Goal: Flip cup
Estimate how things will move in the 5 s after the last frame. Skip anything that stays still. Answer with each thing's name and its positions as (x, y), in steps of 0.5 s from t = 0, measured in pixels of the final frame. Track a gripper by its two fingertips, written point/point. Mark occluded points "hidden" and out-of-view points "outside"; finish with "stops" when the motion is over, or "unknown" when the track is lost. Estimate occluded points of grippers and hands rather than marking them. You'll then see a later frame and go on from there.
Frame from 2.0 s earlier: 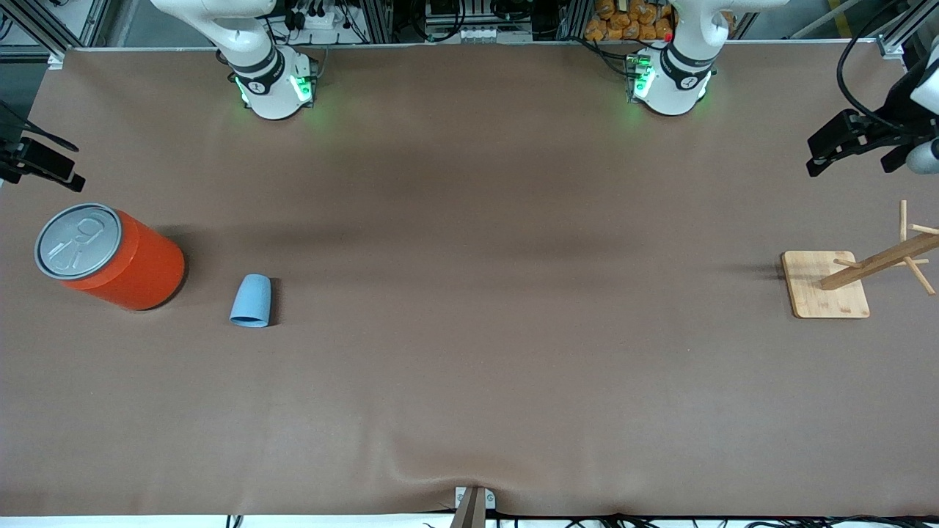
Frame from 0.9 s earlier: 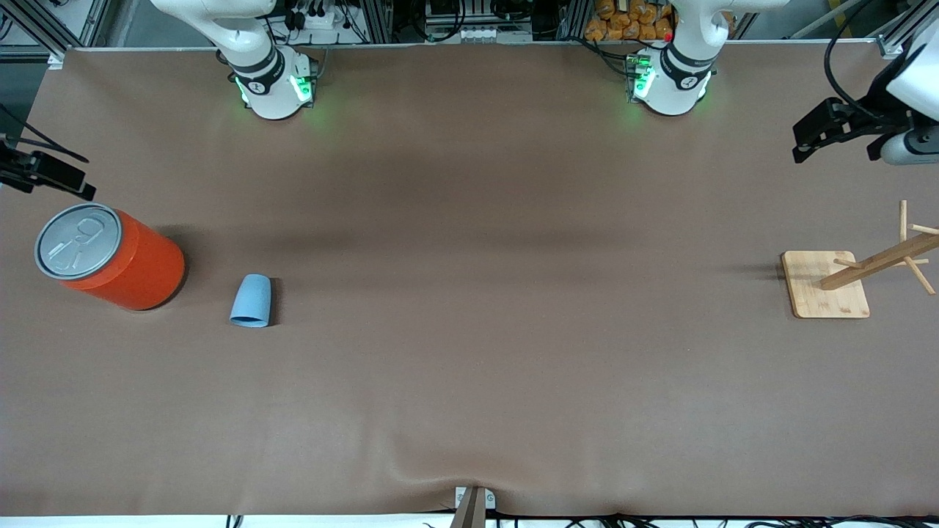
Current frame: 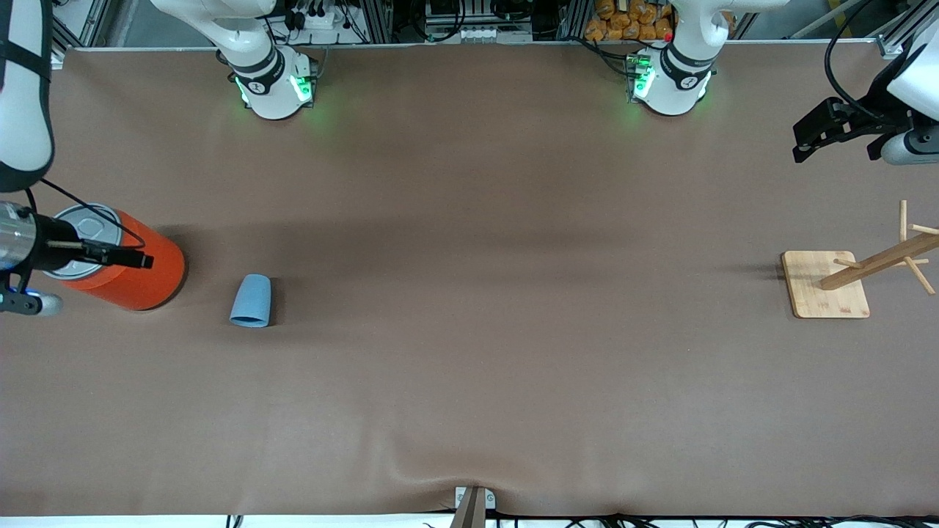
light blue cup: (252, 301) (252, 301) (252, 301) (252, 301) (255, 301) (255, 301) (277, 315) (334, 318) (401, 294) (467, 270) (488, 261)
robot's left gripper: (798, 157)/(867, 154) (797, 157)/(865, 154) (794, 157)/(862, 154) (777, 155)/(845, 154) (773, 155)/(841, 155) (769, 157)/(837, 157) (764, 157)/(831, 158) (769, 158)/(836, 158) (774, 158)/(842, 158) (773, 162)/(840, 162) (768, 165)/(833, 165)
robot's right gripper: (105, 253)/(149, 261) (141, 280)/(183, 286) (190, 299)/(230, 298) (214, 299)/(251, 297) (232, 303)/(267, 300) (238, 304)/(267, 300) (246, 318)/(275, 307) (319, 333)/(346, 310) (410, 314)/(426, 285) (479, 281)/(484, 253) (492, 268)/(494, 240)

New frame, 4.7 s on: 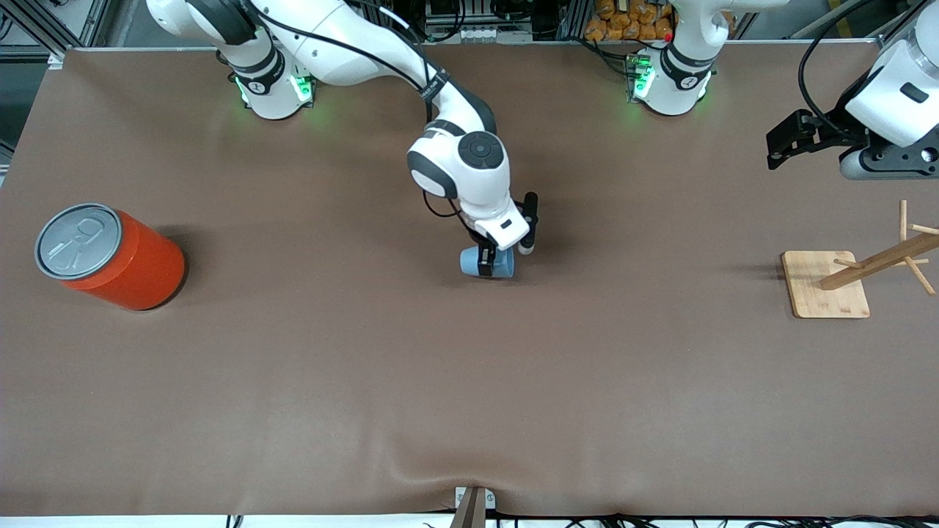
light blue cup: (487, 263) (488, 261) (489, 260) (489, 260) (489, 260) (489, 260) (489, 260) (511, 268) (550, 282) (589, 296) (647, 296)
robot's left gripper: (772, 164)/(838, 163) (754, 167)/(816, 168) (674, 200)/(720, 205) (612, 247)/(644, 251) (571, 246)/(590, 252) (529, 249)/(541, 255) (510, 253)/(522, 258) (492, 255)/(497, 256) (503, 273)/(504, 273) (586, 290)/(587, 290) (662, 288)/(664, 288)
robot's right gripper: (487, 274)/(491, 246) (490, 269)/(493, 242) (490, 270)/(493, 243) (486, 273)/(491, 238) (449, 259)/(463, 220) (315, 304)/(350, 267) (201, 315)/(248, 285) (97, 291)/(150, 279) (69, 238)/(116, 254) (73, 216)/(118, 232) (43, 203)/(92, 221)

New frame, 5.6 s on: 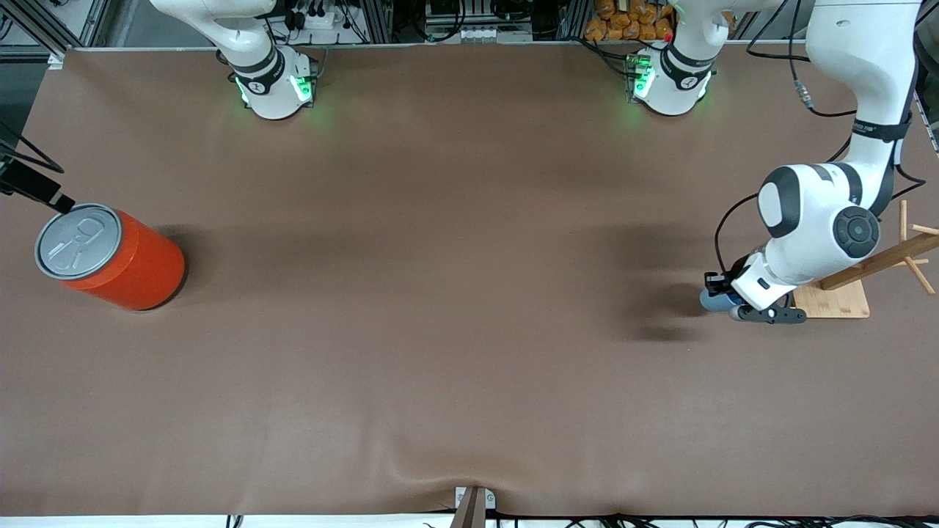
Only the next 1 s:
robot's left gripper: (712, 293)/(714, 293) (699, 296)/(723, 298) (758, 246)/(811, 246)

